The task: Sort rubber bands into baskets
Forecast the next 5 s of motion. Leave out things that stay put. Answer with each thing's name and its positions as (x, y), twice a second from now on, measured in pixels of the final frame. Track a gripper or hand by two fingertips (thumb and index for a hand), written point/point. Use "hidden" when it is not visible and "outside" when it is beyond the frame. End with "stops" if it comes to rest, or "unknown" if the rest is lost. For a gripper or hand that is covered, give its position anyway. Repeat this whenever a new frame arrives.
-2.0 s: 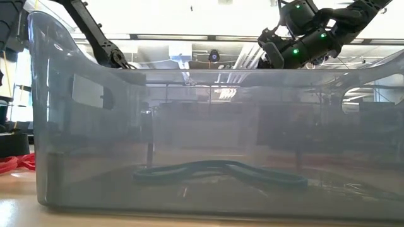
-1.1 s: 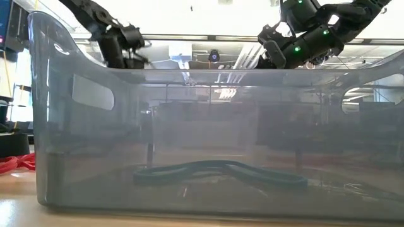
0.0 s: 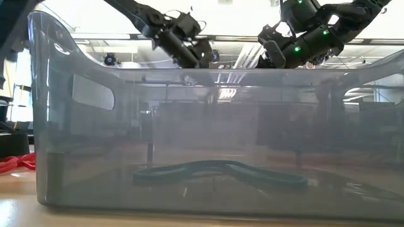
robot's left gripper: (214, 83)/(214, 83) (213, 95)/(214, 95) (214, 92)/(217, 91) (231, 72)/(232, 72) (213, 61)/(213, 61) (171, 60)/(171, 60) (132, 86)/(132, 86) (97, 98)/(97, 98) (75, 112)/(74, 114) (61, 121)/(56, 124) (55, 127)/(50, 129)

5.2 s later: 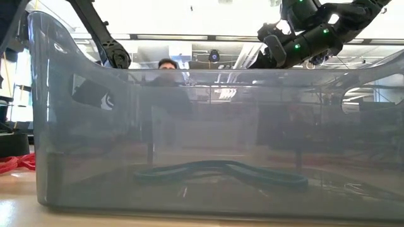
robot's left gripper: (54, 128)/(49, 129) (64, 118)/(64, 118) (117, 99)/(117, 99) (168, 87)/(168, 87) (199, 97)/(199, 97) (202, 102)/(204, 102) (215, 96)/(216, 96) (204, 76)/(204, 76) (194, 69)/(194, 68) (190, 76)/(190, 76) (190, 77)/(190, 77)
robot's right gripper: (238, 79)/(238, 79) (238, 79)/(238, 79) (238, 78)/(238, 78) (238, 78)/(238, 78) (238, 78)/(238, 78) (238, 79)/(238, 79) (249, 95)/(249, 95) (263, 111)/(266, 112) (264, 135)/(269, 135) (263, 140)/(264, 140) (256, 109)/(256, 109)

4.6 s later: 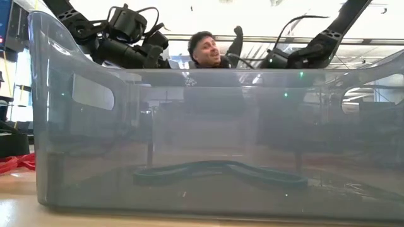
human hand: outside outside (233, 42)/(236, 38) (225, 48)/(228, 44) (227, 47)/(230, 44) (223, 45)/(227, 42) (213, 44)/(216, 40) (213, 45)/(215, 41) (215, 47)/(217, 42) (232, 57)/(234, 53) outside
robot's right gripper: (261, 135)/(262, 135) (256, 103)/(256, 103) (261, 84)/(261, 84) (273, 68)/(273, 68) (274, 70)/(274, 70) (275, 101)/(275, 101) (291, 107)/(291, 107) (297, 85)/(297, 85) (302, 80)/(302, 80) (320, 105)/(320, 105) (282, 86)/(282, 86)

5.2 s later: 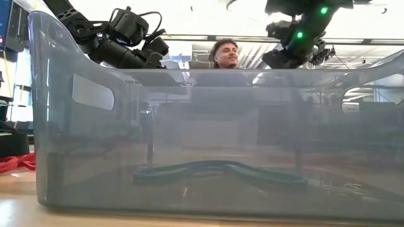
robot's left gripper: (186, 84)/(186, 84) (186, 84)/(186, 84) (186, 84)/(186, 84) (186, 84)/(186, 84) (182, 86)/(182, 86) stops
robot's right gripper: (279, 76)/(279, 76) (273, 87)/(273, 87) (269, 65)/(269, 65) (240, 58)/(240, 58) (204, 66)/(204, 66) (184, 87)/(184, 87) (198, 111)/(201, 111) (205, 109)/(209, 109) (242, 100)/(242, 101) (256, 132)/(257, 132) (261, 142)/(261, 138)

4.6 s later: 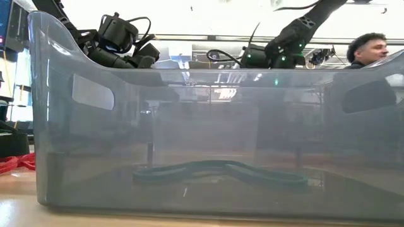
robot's right gripper: (256, 134)/(257, 134) (261, 143)/(261, 139) (262, 149)/(263, 147) (261, 143)/(261, 142) (254, 102)/(254, 102) (258, 132)/(260, 131) (260, 146)/(262, 145) (259, 141)/(259, 141) (251, 105)/(251, 105) (243, 86)/(243, 86) (241, 76)/(241, 76)

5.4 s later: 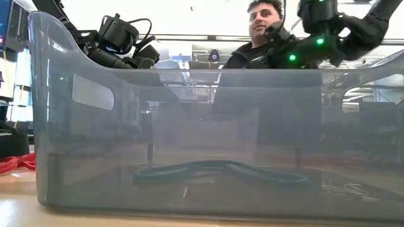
robot's left gripper: (179, 91)/(179, 91) (179, 91)/(179, 91) (179, 91)/(179, 91) (181, 88)/(181, 88) (187, 80)/(187, 80) (186, 81)/(186, 81) (184, 85)/(184, 85) stops
robot's right gripper: (249, 70)/(249, 70) (263, 97)/(263, 97) (265, 88)/(265, 88) (267, 66)/(267, 66) (264, 77)/(264, 77) (258, 88)/(258, 88) (260, 98)/(260, 98) (269, 112)/(269, 112) (292, 140)/(290, 136) (278, 121)/(279, 119) (257, 118)/(265, 121)

